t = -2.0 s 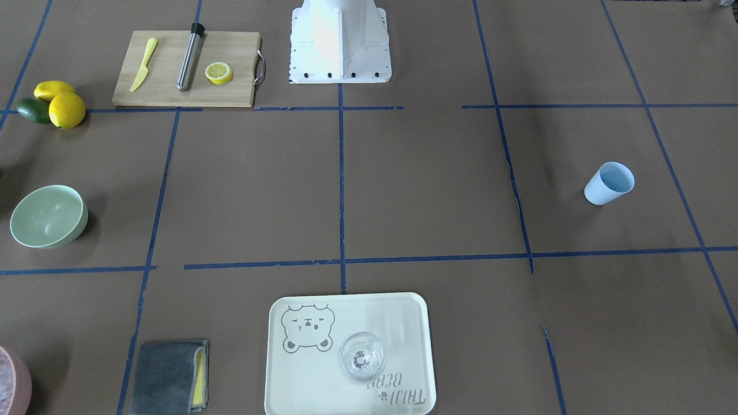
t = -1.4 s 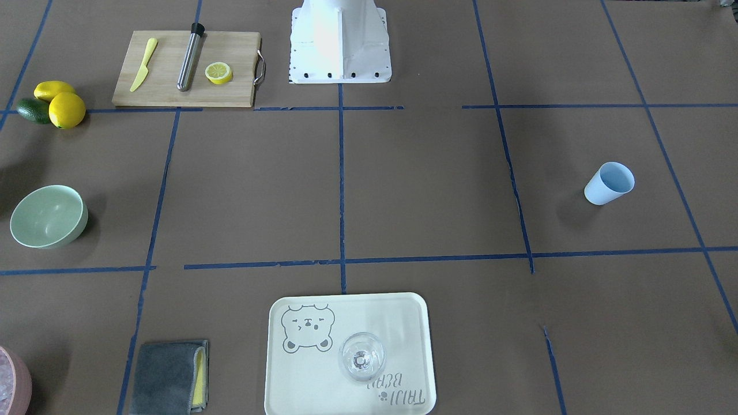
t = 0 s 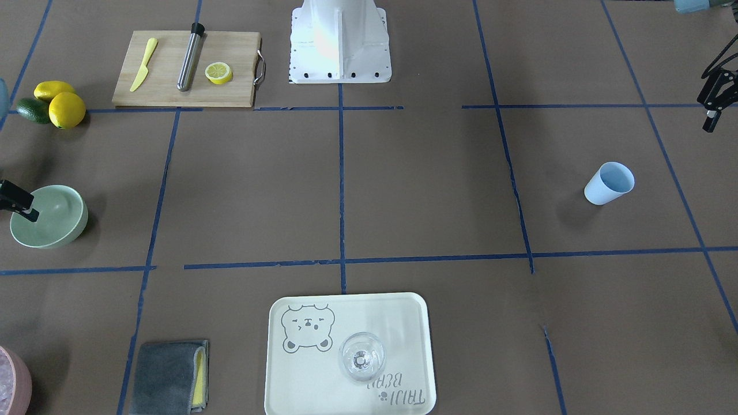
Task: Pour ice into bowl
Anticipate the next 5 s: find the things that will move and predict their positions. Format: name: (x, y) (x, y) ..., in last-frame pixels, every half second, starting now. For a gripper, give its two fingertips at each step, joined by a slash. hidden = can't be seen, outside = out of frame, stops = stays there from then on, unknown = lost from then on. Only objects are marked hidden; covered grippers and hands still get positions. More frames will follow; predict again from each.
pale green bowl: (50, 217) (50, 217) (67, 215) (88, 213) (145, 202) (233, 183) (296, 164) (324, 157) (351, 154) (378, 151) (402, 154)
robot's left gripper: outside/(709, 131) outside/(709, 129) outside/(709, 129) outside/(710, 127) outside/(697, 117) (688, 131)/(644, 129) (641, 136)/(602, 137) (631, 144)/(595, 148) (626, 160)/(591, 165) (619, 174)/(584, 180) (621, 180)/(586, 186)
robot's right gripper: (36, 219)/outside (44, 220)/(3, 224) (36, 223)/(31, 223) (59, 220)/(57, 220) (115, 214)/(113, 214) (202, 189)/(200, 189) (274, 165)/(271, 165) (312, 159)/(310, 159) (337, 156)/(334, 156) (355, 153)/(353, 153) (386, 159)/(384, 159)

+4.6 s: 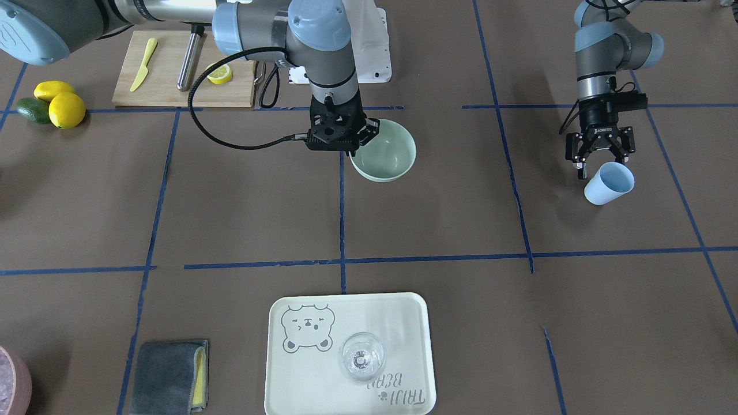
pale green bowl: (383, 151) (407, 154) (425, 156) (425, 155) (426, 156) (428, 163) stops
light blue cup: (609, 183) (609, 183) (612, 183) (622, 184) (632, 183) (642, 176) (626, 179) (581, 173) (533, 159) (502, 149) (497, 145)
robot's left gripper: (618, 176)/(583, 182) (623, 180)/(588, 186) (627, 187)/(592, 194) (628, 194)/(599, 200) (659, 189)/(626, 194) (661, 187)/(628, 191) (637, 195)/(603, 198) (612, 195)/(575, 199) (555, 179)/(520, 182) (524, 162)/(493, 168) (515, 151)/(493, 162)
robot's right gripper: (361, 153)/(359, 153) (390, 159)/(388, 159) (396, 157)/(394, 157) (396, 155)/(394, 155) (399, 162)/(397, 162) (410, 167)/(399, 168) (409, 162)/(369, 165) (347, 160)/(307, 162) (316, 158)/(276, 162) (311, 161)/(271, 165) (311, 162)/(271, 166)

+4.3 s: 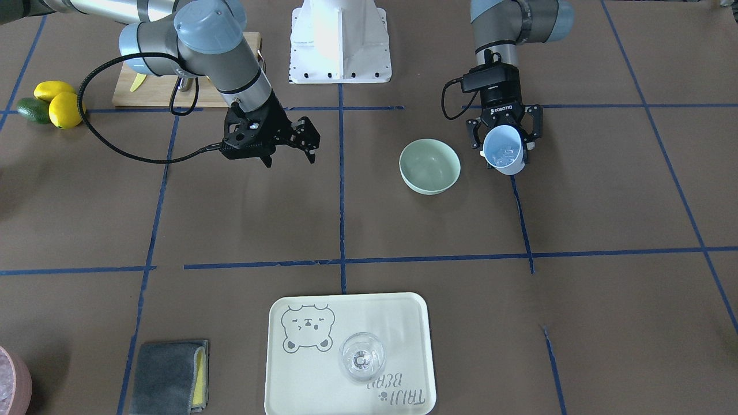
light blue cup: (504, 150) (499, 147) (494, 143) (490, 141) (485, 140) (480, 138) (476, 131) (471, 123) (490, 123) (514, 126) (537, 129)
clear ice cubes: (504, 158) hidden hidden hidden hidden (428, 173) stops
robot's left gripper: (527, 166)/(495, 171) (521, 154)/(495, 164) (505, 149)/(491, 159) (497, 149)/(494, 160) (484, 146)/(490, 156) (483, 147)/(491, 157) (482, 139)/(488, 150) (474, 136)/(477, 144) (483, 136)/(476, 143) (513, 144)/(491, 149) (555, 147)/(526, 149)
robot's right gripper: (312, 161)/(272, 165) (311, 162)/(271, 166) (311, 162)/(271, 166) (312, 162)/(272, 166) (312, 161)/(273, 165) (313, 161)/(274, 164) (315, 160)/(275, 164) (317, 159)/(278, 162) (323, 156)/(284, 161) (340, 155)/(300, 160) (368, 154)/(328, 159)

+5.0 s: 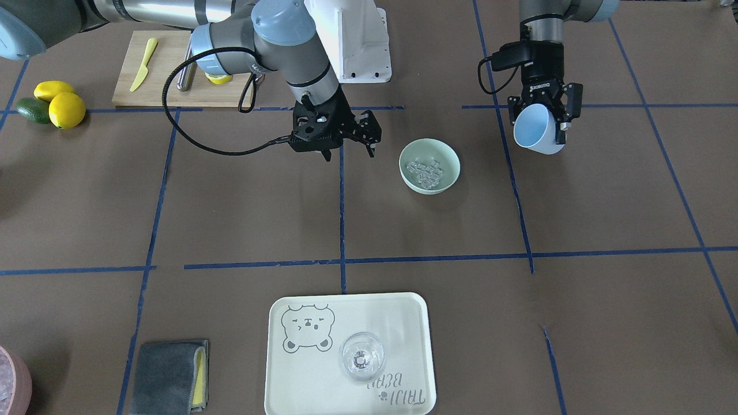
pale green bowl: (429, 166) (429, 166) (429, 166) (430, 165) (436, 161) (394, 161) (329, 161) (275, 161) (235, 161) (194, 161) (157, 165)
light blue cup: (539, 129) (568, 133) (597, 136) (624, 141) (631, 149) (630, 160) (625, 171) (621, 179) (618, 181) stops
clear ice cubes: (426, 174) (426, 174) (426, 174) (426, 173) (432, 169) (391, 167) (329, 167) (276, 167) (237, 167) (198, 167) (163, 170)
robot's left gripper: (558, 147)/(529, 149) (617, 149)/(582, 152) (639, 154)/(602, 158) (644, 157)/(607, 161) (649, 165)/(614, 169) (643, 167)/(611, 170) (633, 180)/(605, 184) (633, 192)/(606, 197) (634, 193)/(606, 199) (635, 189)/(598, 196) (647, 174)/(607, 180)
robot's right gripper: (370, 155)/(330, 159) (403, 157)/(364, 160) (421, 165)/(383, 166) (410, 169)/(394, 169) (408, 165)/(407, 165) (379, 168)/(377, 168) (301, 171)/(299, 171) (237, 167)/(235, 167) (200, 166)/(198, 166) (163, 170)/(161, 170) (127, 172)/(125, 172)

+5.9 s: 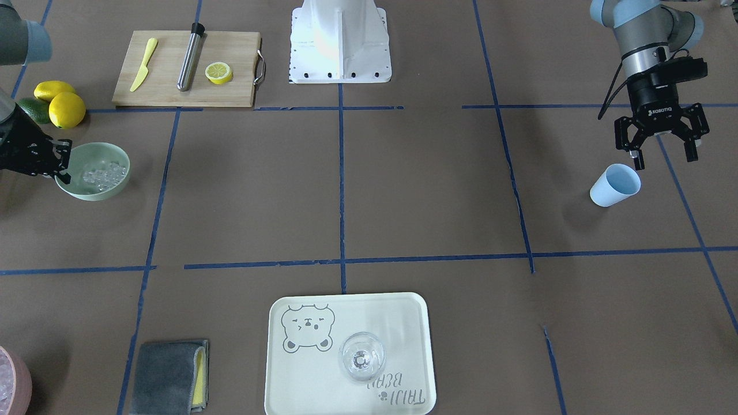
pale green bowl: (92, 172) (69, 179) (52, 184) stops
clear ice cubes: (104, 175) (81, 181) (65, 186) stops
robot's left gripper: (692, 161)/(643, 170) (687, 164)/(639, 171) (686, 168)/(636, 173) (716, 172)/(661, 170) outside/(699, 162) outside outside outside outside stops
robot's right gripper: (68, 182)/(66, 183) (31, 187)/(24, 189) (28, 181)/outside outside outside outside outside outside outside stops

